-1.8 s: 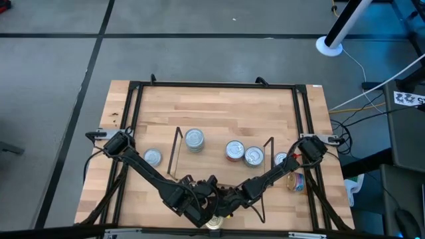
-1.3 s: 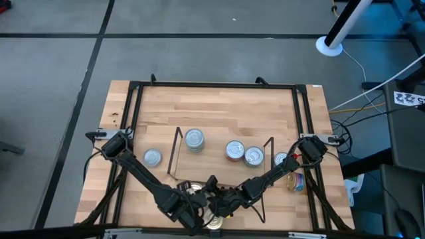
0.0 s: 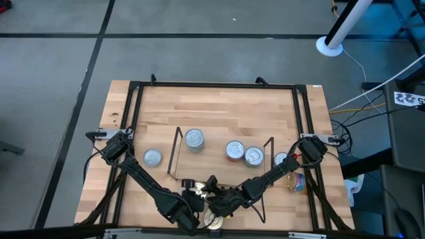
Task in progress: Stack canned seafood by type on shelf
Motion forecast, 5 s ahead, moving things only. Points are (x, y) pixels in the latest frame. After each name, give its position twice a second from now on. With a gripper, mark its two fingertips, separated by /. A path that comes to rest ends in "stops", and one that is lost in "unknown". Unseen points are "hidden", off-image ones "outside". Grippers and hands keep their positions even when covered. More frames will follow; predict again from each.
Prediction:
gold pull-tab can: (199, 190) (199, 190) (199, 190) (199, 190) (200, 190) (201, 189) (202, 180) (202, 167) (203, 166) (206, 165) (208, 165)
robot's left gripper: (195, 198)/(195, 202) (198, 203)/(198, 203) (200, 201)/(200, 201) (203, 199)/(203, 199) (205, 201)/(205, 201) (204, 204)/(204, 204) (191, 190)/(191, 190) (190, 186)/(190, 186) (190, 186)/(190, 188) (190, 183)/(191, 191) (197, 189)/(196, 197)
robot's right gripper: (207, 198)/(201, 188) (207, 198)/(201, 189) (207, 200)/(202, 191) (206, 200)/(201, 191) (206, 198)/(202, 191) (205, 200)/(201, 194) (203, 183)/(199, 178) (205, 169)/(201, 163) (207, 167)/(203, 158) (216, 171)/(210, 161) (215, 176)/(208, 165)

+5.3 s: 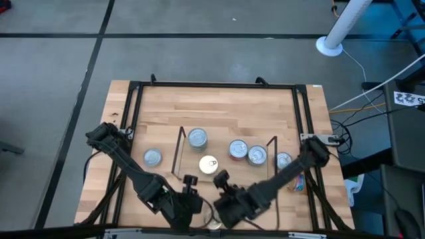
gold pull-tab can: (213, 218) (213, 218) (213, 218) (213, 218) (213, 218) (216, 213) (218, 206) (221, 197) (224, 201) (229, 201) (231, 200)
robot's left gripper: (202, 200)/(200, 208) (204, 216)/(200, 221) (206, 218)/(201, 221) (206, 216)/(201, 218) (206, 216)/(201, 218) (208, 214)/(205, 214) (210, 209)/(210, 209) (215, 208)/(215, 208) (220, 209)/(220, 209) (225, 208)/(225, 208) (226, 208)/(226, 208)
robot's right gripper: (220, 192)/(213, 180) (230, 210)/(221, 198) (230, 211)/(222, 198) (236, 221)/(227, 208) (242, 227)/(233, 216) (241, 223)/(233, 212) (235, 211)/(228, 200) (232, 210)/(227, 197) (232, 217)/(229, 203) stops

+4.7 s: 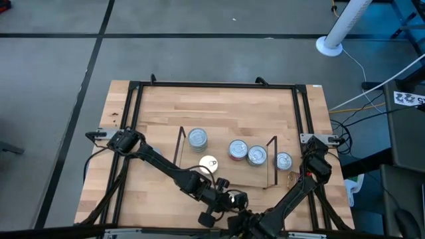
gold pull-tab can: (230, 201) (231, 200) (231, 200) (231, 200) (229, 199) (228, 199) (226, 199) (222, 200) (217, 201) (212, 182) (211, 173)
robot's left gripper: (226, 208)/(226, 208) (227, 207)/(227, 207) (227, 207)/(227, 207) (226, 207)/(226, 207) (226, 207)/(226, 207) (226, 207)/(226, 207) (226, 207)/(226, 207) (213, 199)/(213, 199) (201, 186)/(201, 186) (197, 183)/(197, 183) (197, 177)/(197, 177)
robot's right gripper: (232, 217)/(230, 203) (230, 216)/(229, 202) (227, 214)/(228, 200) (225, 214)/(226, 200) (224, 211)/(225, 198) (225, 206)/(227, 195) (226, 204)/(226, 197) (222, 211)/(223, 202) (220, 210)/(219, 202) (212, 186)/(210, 180) (211, 172)/(208, 165)

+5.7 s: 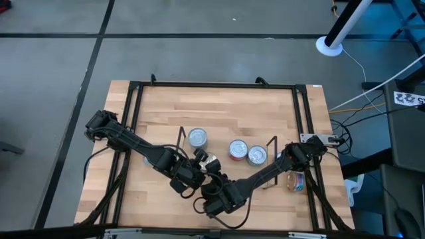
silver can: (153, 157) (153, 157) (153, 157) (153, 157) (153, 157) (153, 157) (153, 157) (154, 158) (161, 177) (171, 198) (182, 203)
robot's left gripper: (201, 170)/(201, 170) (201, 170)/(201, 170) (199, 173)/(199, 173) (193, 187)/(193, 187) (170, 182)/(170, 182) (154, 172)/(154, 174) (148, 157)/(148, 160) (153, 161)/(153, 161) (162, 184)/(162, 184) (171, 206)/(171, 206) (185, 208)/(185, 208)
robot's right gripper: (211, 172)/(208, 165) (209, 173)/(206, 164) (209, 173)/(205, 164) (205, 179)/(201, 168) (209, 193)/(204, 182) (213, 202)/(207, 191) stops

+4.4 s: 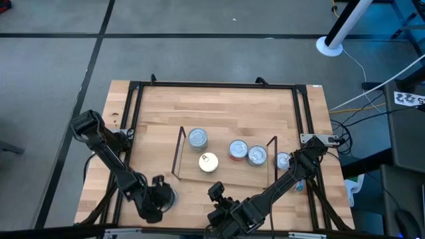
silver can: (168, 197) (181, 203) (187, 201) stops
robot's left gripper: (168, 202)/(168, 202) (182, 209)/(182, 209) (192, 211)/(192, 211) (184, 220)/(183, 221) (182, 213)/(180, 218) (182, 213)/(180, 218) (180, 215)/(178, 220) (184, 212)/(181, 216) (184, 209)/(181, 213) (182, 205)/(179, 209) (182, 204)/(180, 208)
robot's right gripper: (215, 204)/(209, 193) (214, 204)/(208, 192) (210, 204)/(204, 191) (204, 207)/(198, 194) (202, 203)/(196, 190) (201, 203)/(196, 190) (196, 207)/(191, 193) (197, 200)/(194, 187) stops

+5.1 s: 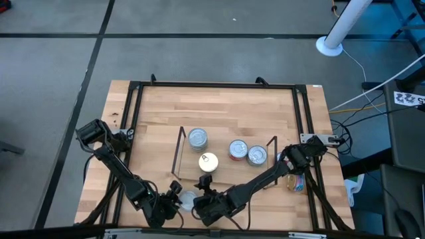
silver can: (189, 200) (187, 201) (187, 200) (189, 199) (191, 198) (193, 197) (197, 197) (201, 199) (203, 200) (200, 185) (198, 169)
robot's left gripper: (182, 204)/(180, 208) (182, 204)/(180, 208) (181, 207)/(181, 207) (184, 211)/(184, 211) (188, 207)/(188, 207) (192, 207)/(192, 207) (197, 204)/(197, 204) (200, 203)/(200, 203) (201, 205)/(201, 206) (196, 210)/(194, 215) (185, 200)/(184, 204)
robot's right gripper: (196, 197)/(195, 185) (196, 197)/(195, 185) (196, 197)/(195, 185) (195, 207)/(192, 195) (199, 216)/(195, 204) (207, 208)/(203, 198) (208, 204)/(204, 194) (207, 204)/(204, 193) (206, 201)/(205, 196) (205, 206)/(203, 199) (205, 189)/(204, 184)

